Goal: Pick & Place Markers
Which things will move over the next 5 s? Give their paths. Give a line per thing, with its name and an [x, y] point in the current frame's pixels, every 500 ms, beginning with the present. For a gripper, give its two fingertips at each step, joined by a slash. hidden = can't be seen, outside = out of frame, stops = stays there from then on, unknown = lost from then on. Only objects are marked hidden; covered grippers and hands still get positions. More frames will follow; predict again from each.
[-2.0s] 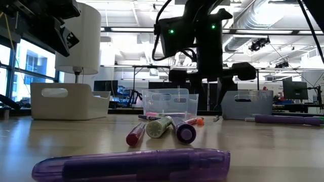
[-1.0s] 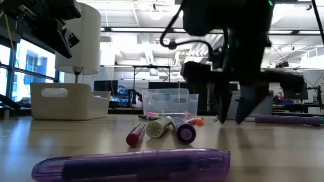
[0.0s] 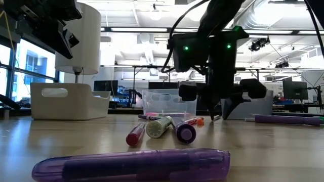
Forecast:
thin white marker: [216, 118] [216, 118] [216, 118] [215, 118] [214, 118] [212, 118] [207, 118] [205, 119] stops
robot's right gripper: [212, 118]/[222, 117] [204, 117]/[213, 117] [209, 116]/[218, 115] [210, 118]/[218, 118] [214, 120]/[214, 120] [215, 112]/[216, 112] [217, 76]/[217, 76] [189, 59]/[190, 59] [186, 66]/[186, 66] [192, 101]/[196, 101] [197, 117]/[200, 116]

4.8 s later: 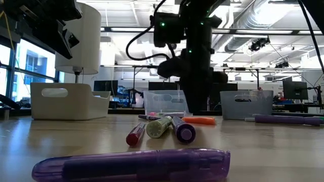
thin white marker: [201, 119] [204, 119] [212, 97] [220, 74] [227, 51] [235, 80] [243, 109] [245, 115] stops
orange highlighter: [199, 120] [199, 121] [195, 121] [192, 121] [188, 121] stops
pale yellow highlighter: [159, 126] [159, 126] [159, 126] [159, 126] [159, 126] [159, 126] [159, 126] [159, 126] [159, 126] [159, 126] [151, 126]
red-capped marker: [136, 134] [136, 134] [136, 134] [136, 134] [136, 134] [136, 134] [136, 134] [136, 134] [136, 134] [136, 134] [121, 133]
robot's left gripper: [70, 57]/[70, 57] [70, 57]/[70, 57] [70, 57]/[70, 57] [70, 57]/[70, 57] [70, 57]/[70, 57] [70, 57]/[70, 57] [79, 54]/[79, 54] [113, 39]/[113, 30] [142, 54]/[152, 48] [158, 100]/[173, 96] [151, 129]/[168, 129]
robot's right gripper: [192, 112]/[197, 112] [201, 123]/[204, 123] [207, 124]/[208, 124] [210, 104]/[211, 104] [231, 53]/[232, 53] [246, 84]/[248, 84] [242, 85]/[248, 85] [242, 55]/[246, 56] [246, 48]/[248, 50] stops

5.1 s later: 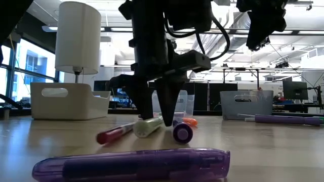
pale yellow highlighter: [149, 126] [136, 124] [123, 68] [92, 44] hidden hidden hidden hidden hidden hidden hidden
red-capped marker: [117, 133] [35, 126] [6, 119] [1, 116] stops
robot's left gripper: [151, 129]/[168, 129] [156, 128]/[160, 128] [147, 62]/[150, 61] [97, 51]/[99, 51] [75, 87]/[82, 86] [100, 57]/[104, 54] [115, 54]/[115, 53] [102, 60]/[102, 60] [83, 40]/[83, 40] [71, 42]/[71, 42] [66, 46]/[66, 46]
robot's right gripper: [248, 47]/[250, 49] [248, 47]/[249, 49] [243, 45]/[245, 46] [228, 35]/[230, 38] [221, 31]/[224, 34] [220, 30]/[223, 33] [220, 30]/[223, 33] [213, 29]/[214, 29] [188, 40]/[188, 40] [190, 93]/[195, 92] [189, 127]/[197, 125]

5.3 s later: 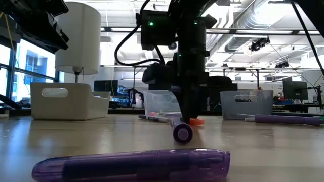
orange highlighter: [191, 122] [183, 118] [175, 114] [170, 112] stops
white plastic bin: [70, 102] [70, 102] [70, 102] [70, 102] [70, 102] [54, 101] [49, 101] [49, 101] [48, 101] [65, 102] [82, 103]
robot's left gripper: [66, 47]/[66, 47] [68, 48]/[68, 48] [68, 50]/[68, 50] [68, 50]/[68, 49] [82, 61]/[85, 52] [56, 85]/[68, 78] [65, 36]/[76, 26] outside outside/[19, 84] [65, 86]/[77, 89] [58, 83]/[69, 88]
robot's right gripper: [193, 124]/[195, 124] [178, 57]/[180, 58] [171, 72]/[172, 72] [173, 78]/[181, 79] [198, 58]/[203, 58] [238, 58]/[242, 62] [241, 51]/[244, 57] [239, 50]/[242, 56] stops

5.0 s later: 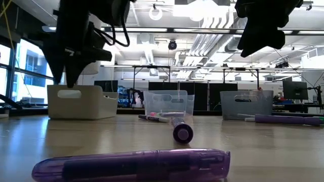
red-capped marker: [2, 116] [2, 116] [2, 116] [3, 116] [4, 116] [5, 116] [40, 65] [75, 14] hidden hidden hidden
robot's left gripper: [58, 83]/[69, 88] outside/[7, 80] outside outside outside outside outside [40, 16]/[42, 13] outside outside outside
robot's right gripper: [239, 50]/[241, 56] [239, 50]/[241, 56] [237, 49]/[240, 55] [233, 49]/[237, 55] [228, 50]/[232, 56] [228, 50]/[232, 55] [230, 50]/[234, 56] [221, 32]/[224, 41] outside outside outside

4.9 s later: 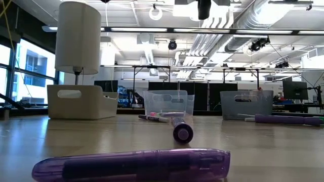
red-capped marker: hidden hidden hidden [182, 24] [217, 67] [245, 102] stops
robot's left gripper: outside outside outside [142, 1]/outside [109, 22]/[113, 15] [99, 27]/[102, 21] [81, 28]/[83, 25] [59, 61]/[58, 60] [60, 42]/[60, 42] [53, 37]/[53, 37] [54, 33]/[53, 33]
robot's right gripper: outside outside outside [189, 16]/[190, 18] [238, 77]/[240, 78] [235, 75]/[239, 77] [239, 41]/[241, 43] [227, 5]/[227, 5] [268, 37]/[268, 38] outside outside

